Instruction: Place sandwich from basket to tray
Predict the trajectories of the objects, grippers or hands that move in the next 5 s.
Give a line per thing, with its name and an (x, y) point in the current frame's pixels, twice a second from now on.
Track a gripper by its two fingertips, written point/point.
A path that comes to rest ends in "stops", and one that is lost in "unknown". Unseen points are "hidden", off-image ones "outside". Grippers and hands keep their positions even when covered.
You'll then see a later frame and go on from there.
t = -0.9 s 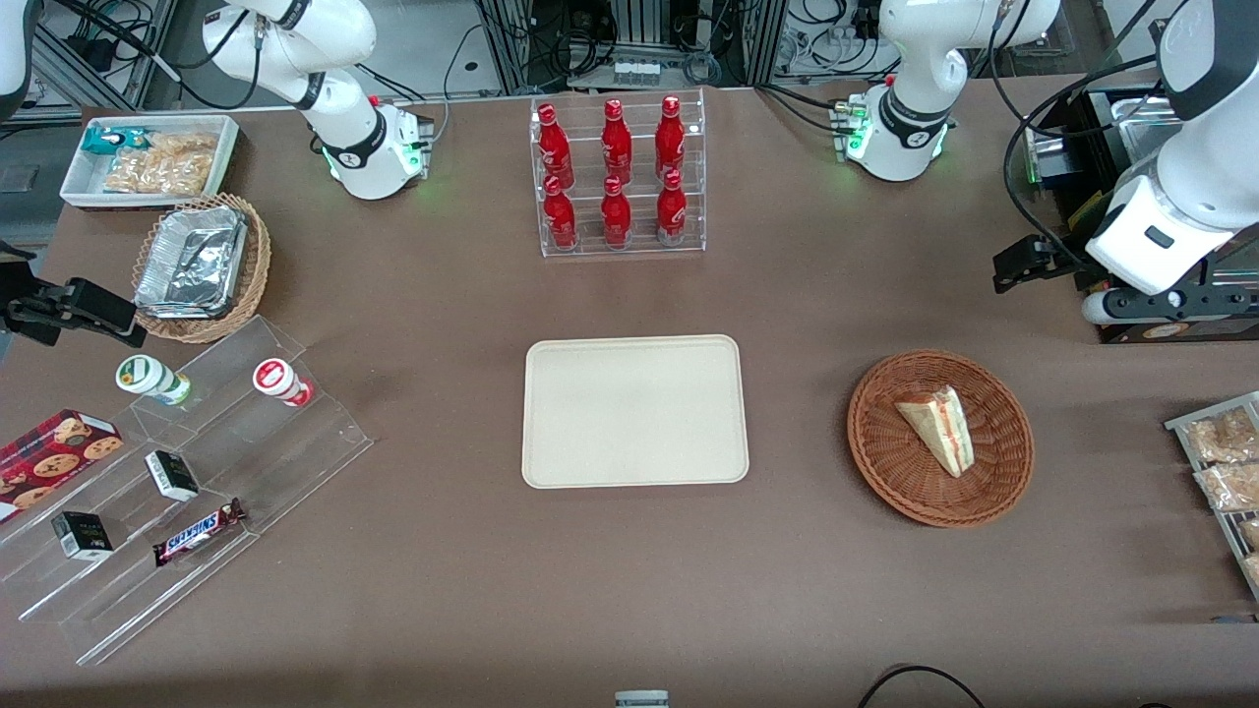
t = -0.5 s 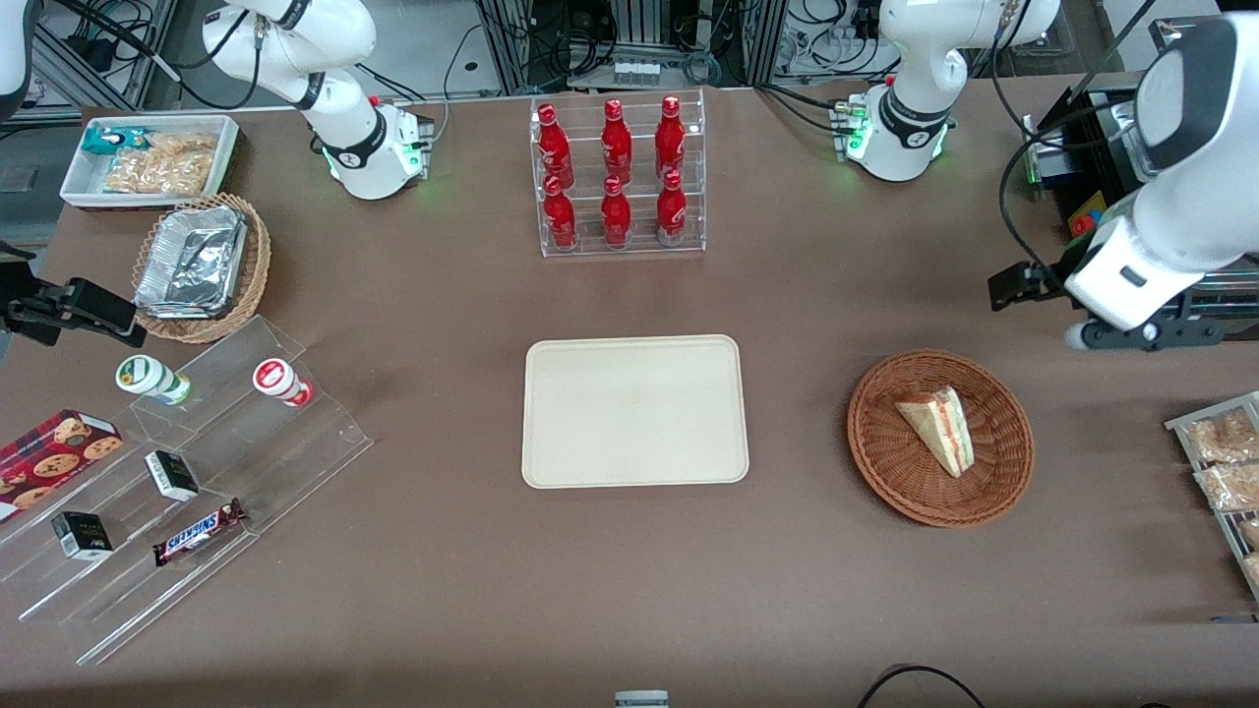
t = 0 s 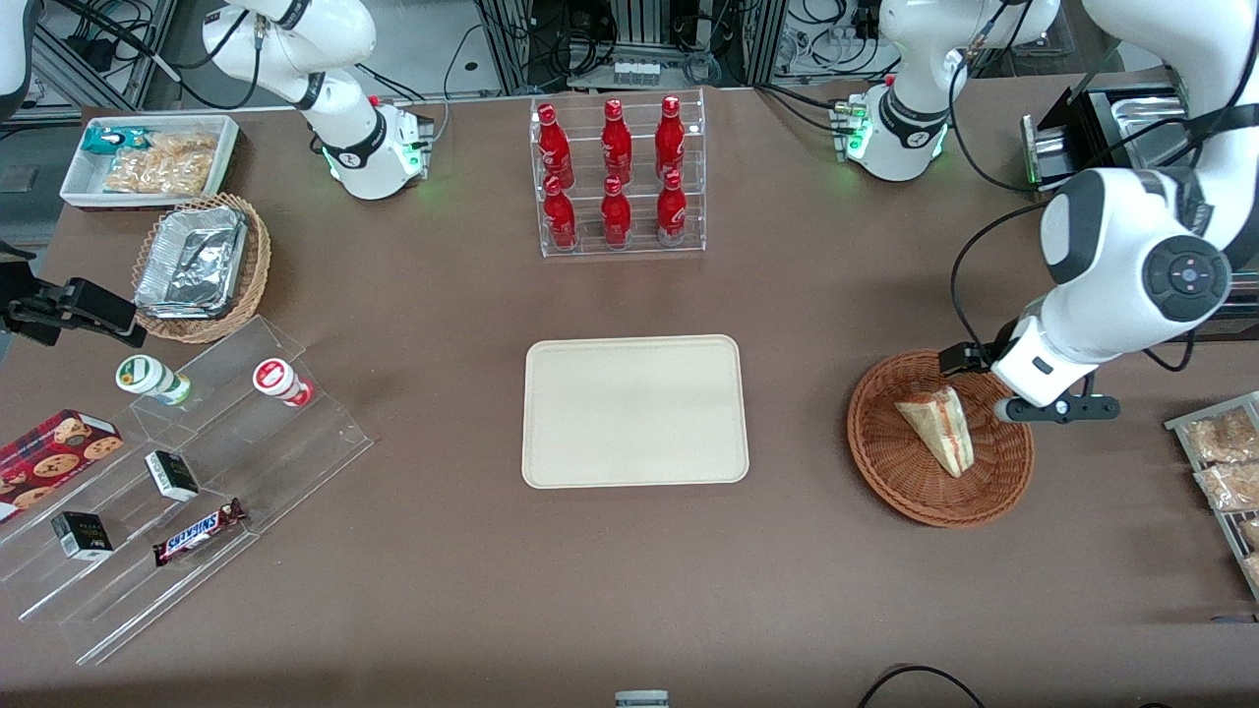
wrapped triangular sandwich: (940, 427) (940, 427) (941, 427) (932, 427) (874, 428) (779, 429) (688, 422) (645, 419) stops
gripper: (948, 372)/(1010, 370) (929, 401)/(982, 387) (928, 423)/(968, 394) (931, 416)/(948, 404) (905, 396)/(914, 394) (774, 402)/(783, 400) (681, 396)/(690, 395) (640, 395)/(650, 394) (619, 401)/(662, 397) (665, 382)/(727, 376) (789, 403)/(851, 386)

